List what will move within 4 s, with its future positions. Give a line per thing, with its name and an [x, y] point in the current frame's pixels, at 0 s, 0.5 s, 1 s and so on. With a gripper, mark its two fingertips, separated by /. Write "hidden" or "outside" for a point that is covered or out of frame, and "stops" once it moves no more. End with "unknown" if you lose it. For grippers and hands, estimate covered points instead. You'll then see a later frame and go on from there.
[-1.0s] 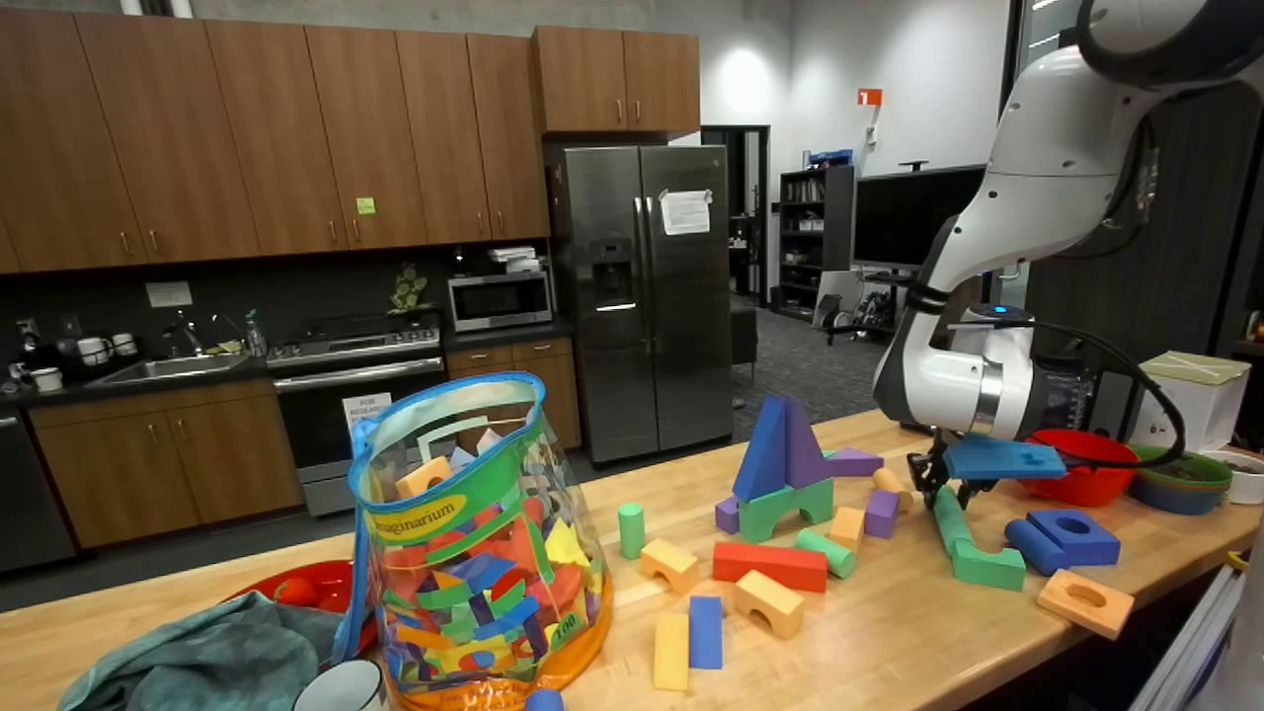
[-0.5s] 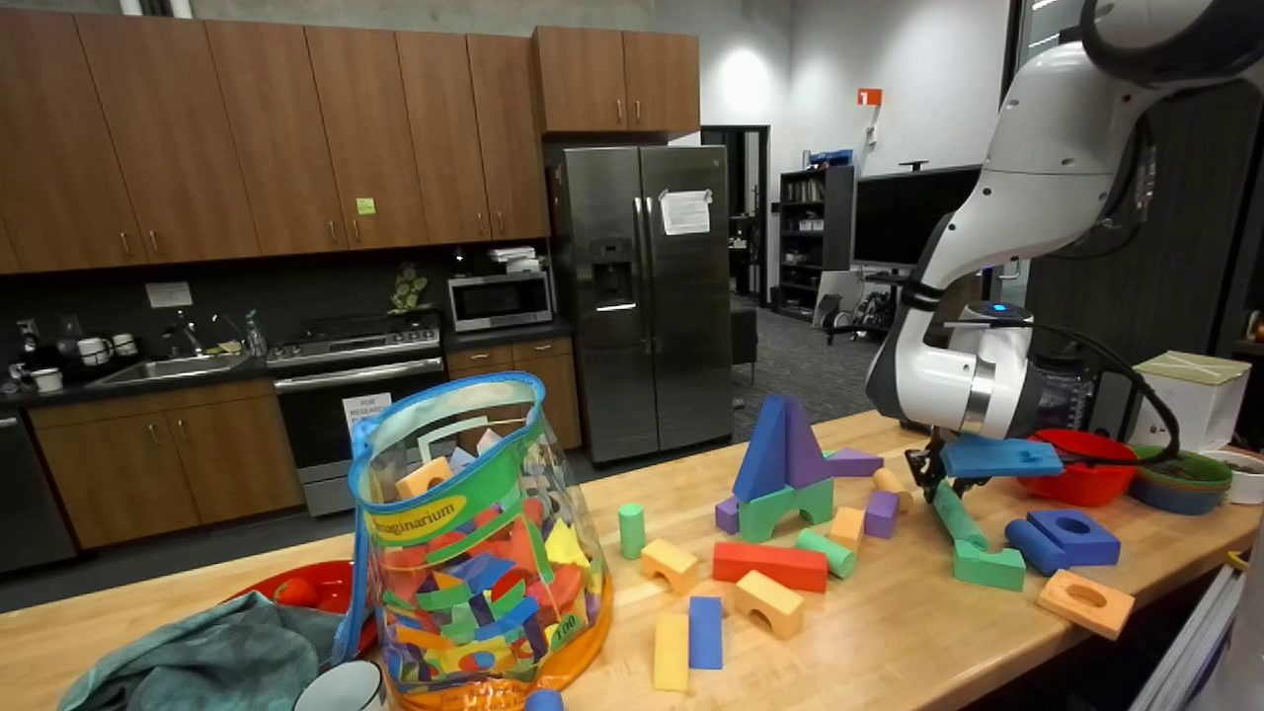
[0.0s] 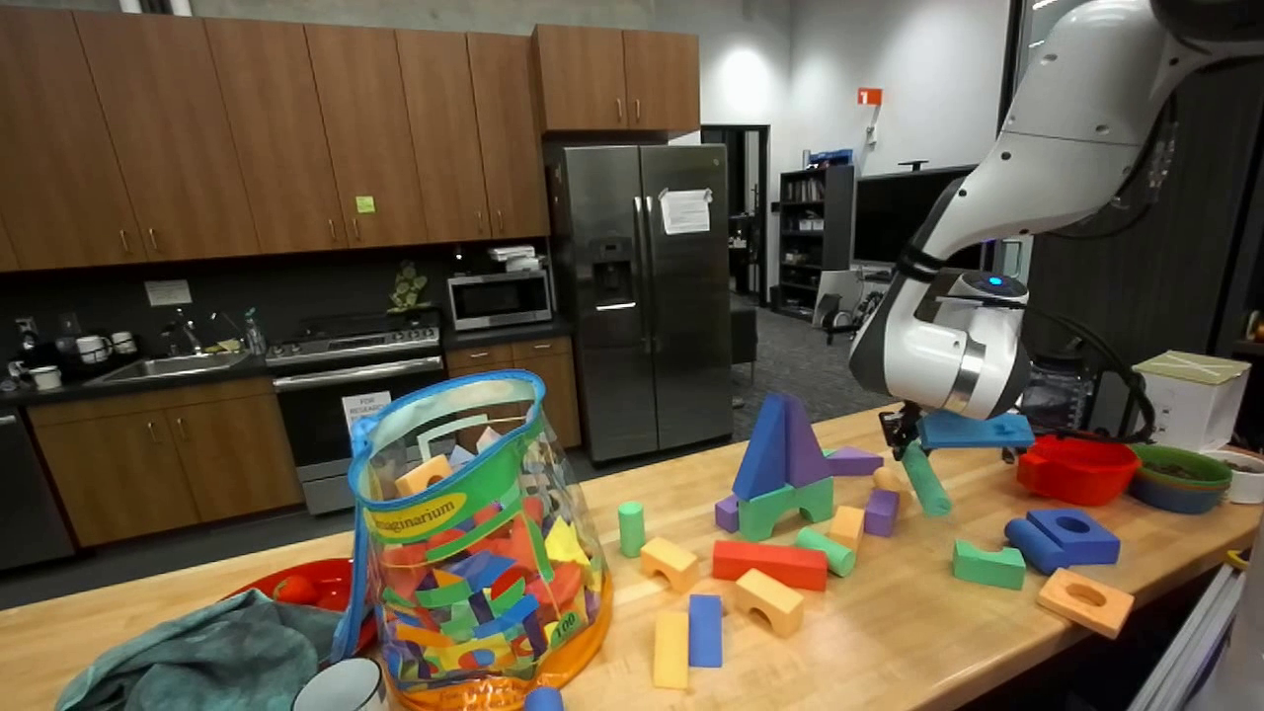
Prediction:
long green foam cylinder: [924, 478] [902, 448] [893, 422] [879, 417] [873, 418] [868, 418] [863, 414] [856, 410] [851, 415]
gripper: [918, 457]/[896, 457] [897, 426]/[875, 425] [889, 400]/[868, 399] [874, 395]/[853, 394] [872, 411]/[850, 407] [874, 412]/[852, 405] [875, 401]/[853, 392] [873, 394]/[850, 383] [870, 409]/[847, 397]

